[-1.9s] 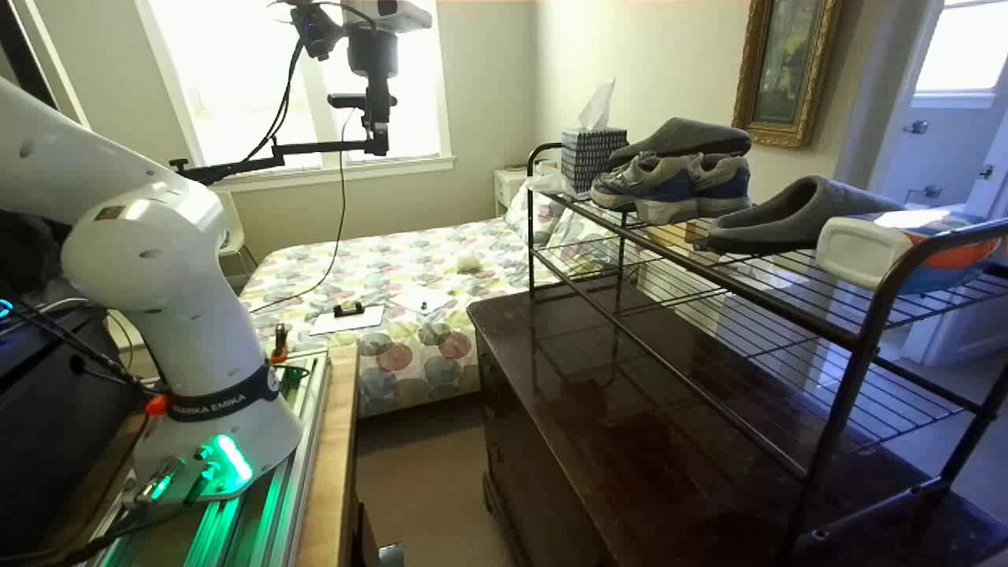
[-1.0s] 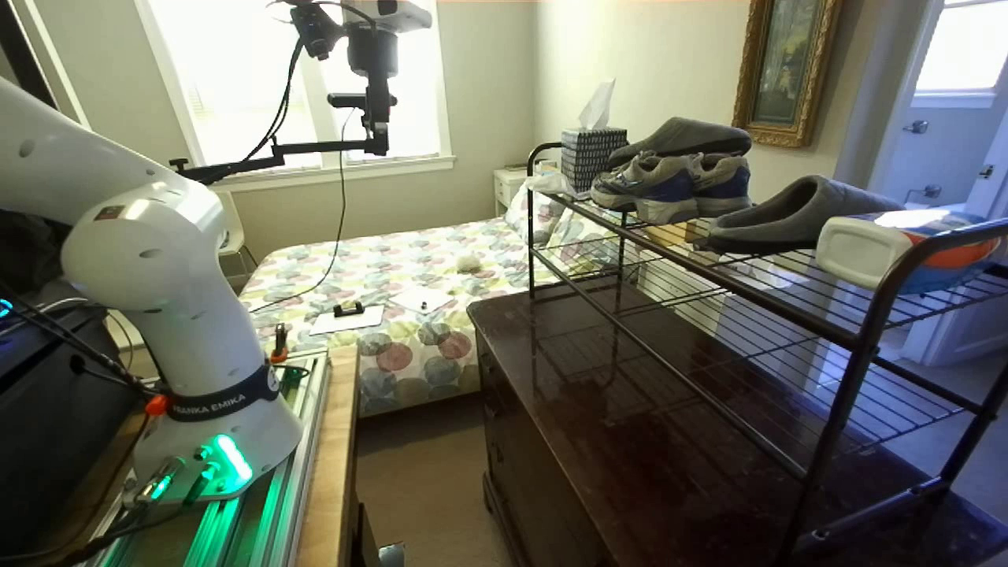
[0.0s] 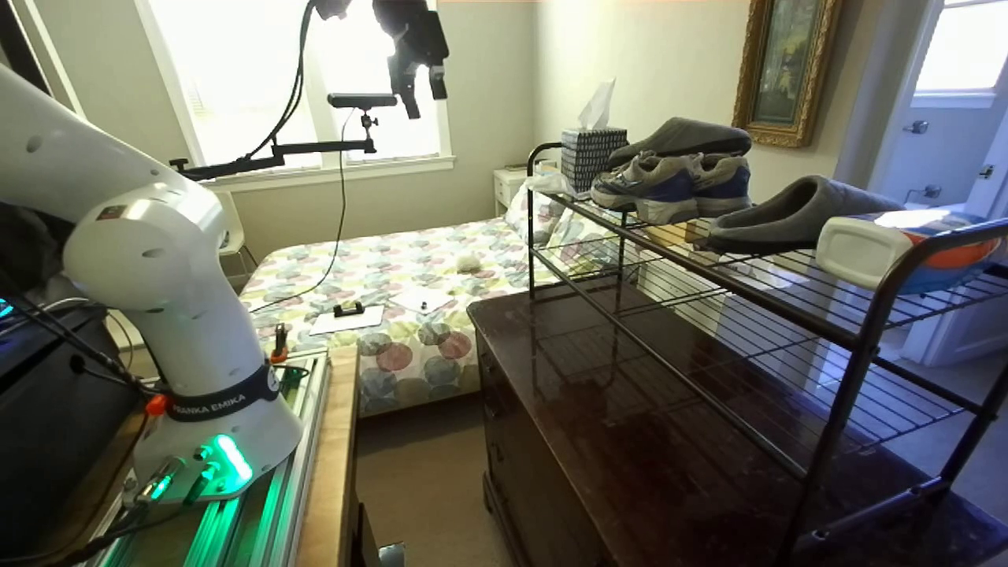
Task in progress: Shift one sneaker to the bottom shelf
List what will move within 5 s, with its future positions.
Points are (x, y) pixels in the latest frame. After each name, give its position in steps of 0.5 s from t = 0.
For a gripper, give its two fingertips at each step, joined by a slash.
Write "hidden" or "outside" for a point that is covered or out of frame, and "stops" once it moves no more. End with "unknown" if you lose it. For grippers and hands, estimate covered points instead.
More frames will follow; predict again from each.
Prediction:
gripper: (441, 98)/(418, 118) (505, 62)/(460, 83) (568, 67)/(515, 86) (590, 72)/(537, 90) (596, 86)/(546, 99) (617, 122)/(569, 131) (635, 136)/(588, 145) (661, 130)/(613, 141) (670, 148)/(622, 156) (663, 158)/(616, 164) (654, 171)/(612, 175)

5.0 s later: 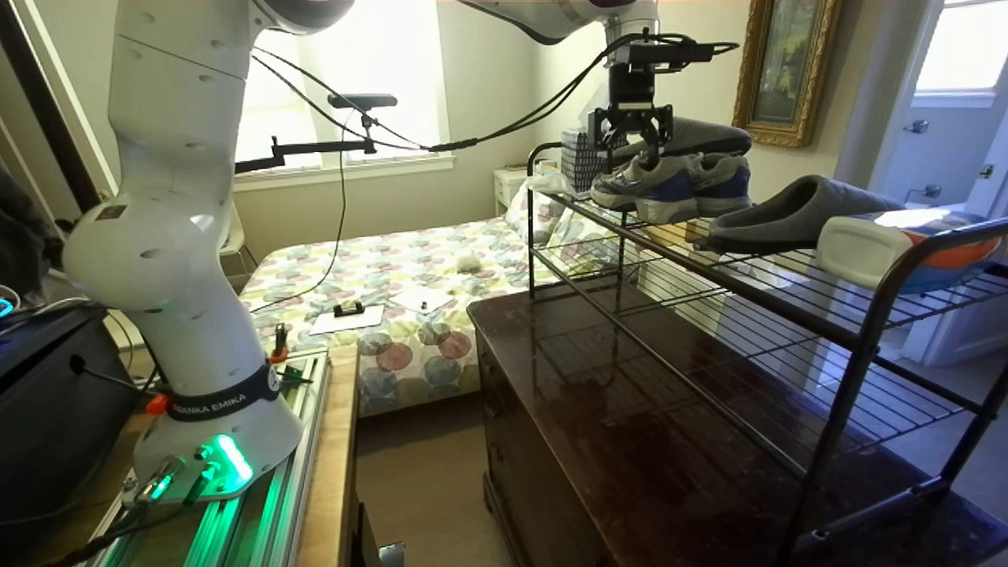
gray and blue sneaker: (649, 187) (647, 188) (646, 189) (633, 179) (582, 156) (520, 174) (503, 232) (514, 274) (539, 285) (567, 297) (614, 323)
gripper: (654, 171)/(612, 175) (649, 187)/(620, 189) (640, 187)/(633, 188) (626, 174)/(620, 174) (567, 144)/(560, 143) (506, 158)/(500, 158) (474, 208)/(469, 206) (488, 253)/(486, 250) (513, 255)/(512, 253) (537, 274)/(536, 272) (576, 297)/(575, 295)

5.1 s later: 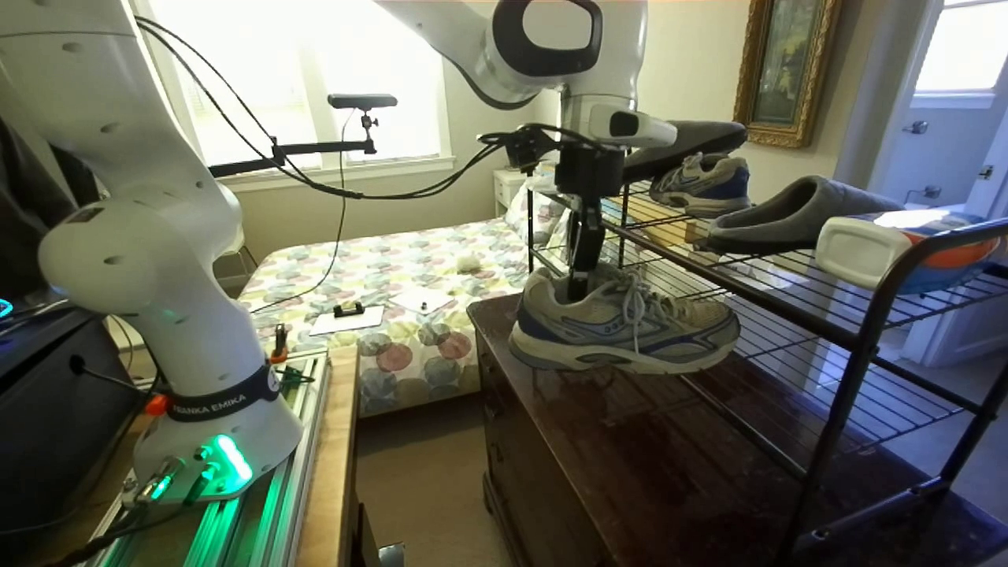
gray and blue sneaker: (621, 326) (656, 330) (675, 335) (679, 349) (690, 374) (700, 373) (710, 367) (720, 360) (729, 354) (721, 366) (717, 372)
gripper: (579, 299)/(578, 297) (611, 301)/(609, 299) (632, 311)/(629, 308) (631, 323)/(629, 319) (641, 356)/(638, 353) (661, 347)/(657, 343) (663, 342)/(659, 339) (678, 322)/(673, 319) (687, 333)/(682, 330) (689, 336)/(681, 330) (699, 332)/(670, 315)

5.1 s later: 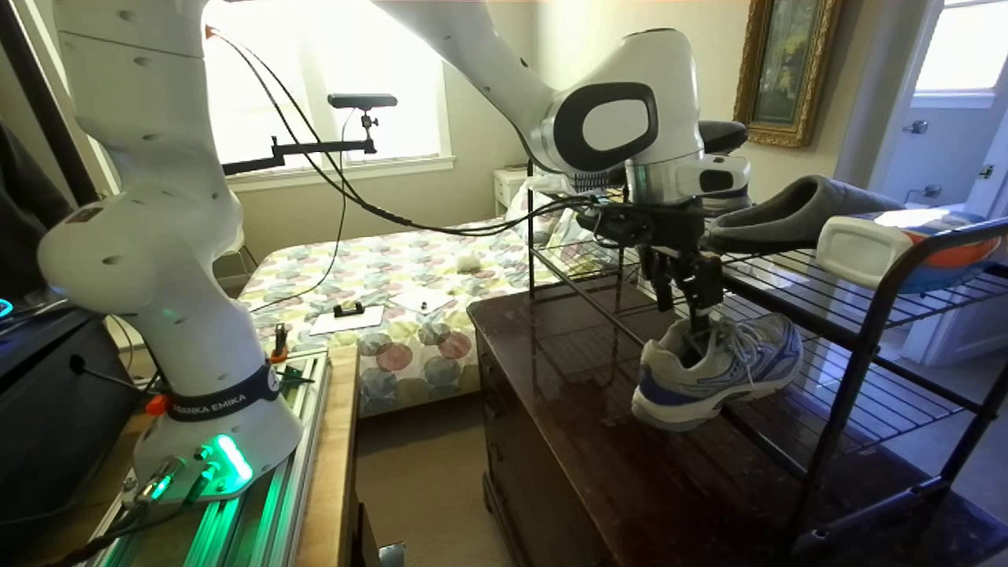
gripper: (701, 329)/(669, 311) (690, 313)/(652, 294) (643, 337)/(597, 322) (628, 374)/(574, 352) (643, 415)/(592, 381) (628, 430)/(581, 391) (628, 430)/(581, 391) (626, 418)/(584, 378) (649, 416)/(607, 376) (672, 407)/(626, 372) (685, 408)/(646, 379)

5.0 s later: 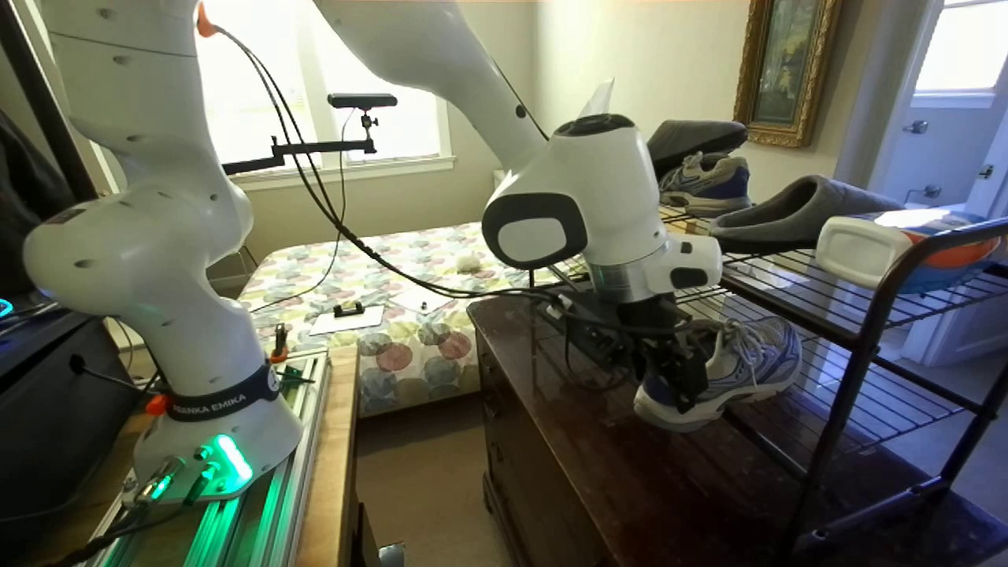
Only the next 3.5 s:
gray and blue sneaker: (718, 372) (718, 364) (717, 356) (721, 350) (735, 346) (750, 346) stops
gripper: (685, 408)/(646, 379) (681, 407)/(647, 380) (683, 393)/(649, 368) (689, 362)/(656, 340) (706, 338)/(678, 313) (718, 359)/(687, 335) (725, 356)/(694, 332) (725, 369)/(685, 336)

